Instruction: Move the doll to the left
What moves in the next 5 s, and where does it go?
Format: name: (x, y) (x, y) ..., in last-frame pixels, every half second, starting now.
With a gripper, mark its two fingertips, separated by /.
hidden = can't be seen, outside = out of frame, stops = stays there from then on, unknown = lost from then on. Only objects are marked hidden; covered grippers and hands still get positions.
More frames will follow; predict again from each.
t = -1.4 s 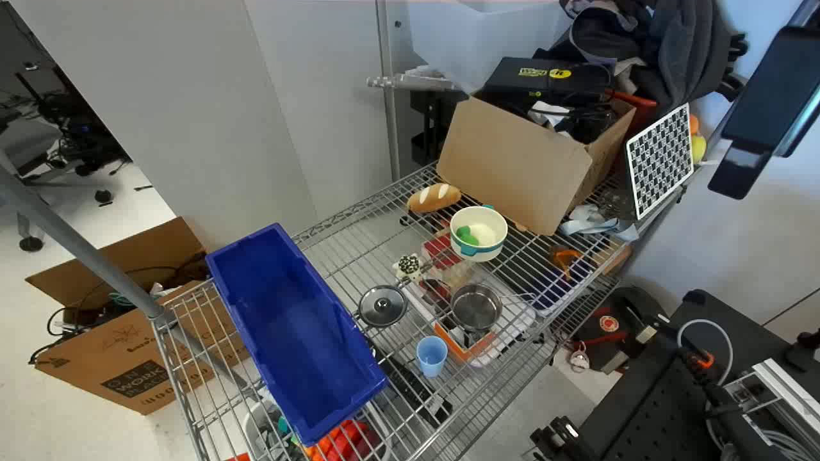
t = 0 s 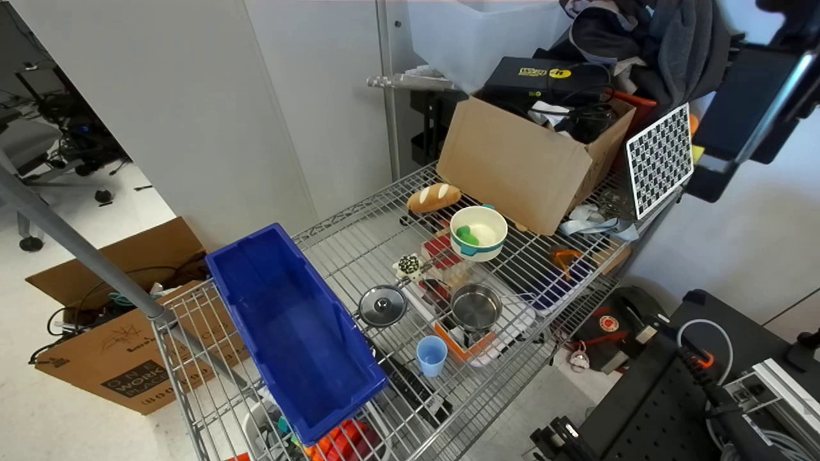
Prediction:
small brown plush doll: (568, 261) (568, 261) (568, 261) (568, 261) (568, 261) (567, 259) (562, 251) (548, 263) (517, 320) (494, 356) (486, 366)
gripper: (756, 156)/(705, 190) (652, 183)/(598, 201) (601, 211)/(553, 217) (587, 233)/(544, 235) (584, 241)/(546, 242) (571, 247)/(556, 247) (560, 239)/(558, 239) (550, 240)/(547, 241) (517, 312)/(514, 313) (481, 342)/(479, 343) (482, 352)/(480, 353)

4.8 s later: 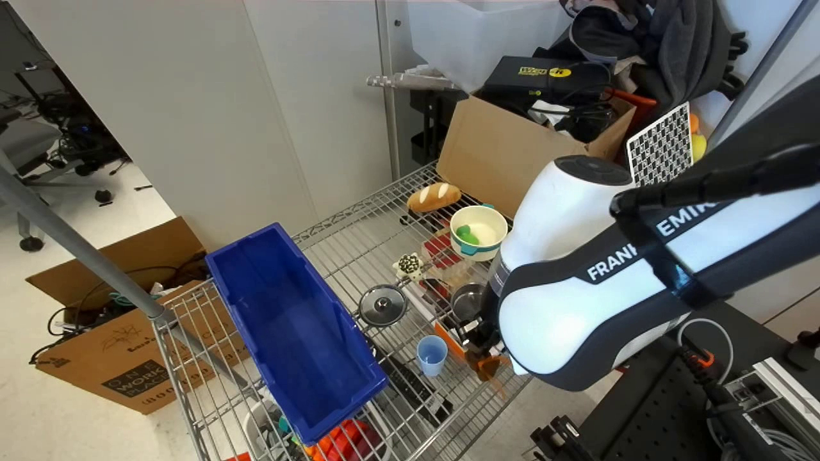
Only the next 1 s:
gripper: (482, 350)/(479, 351) (482, 349)/(473, 352) (511, 350)/(478, 365)

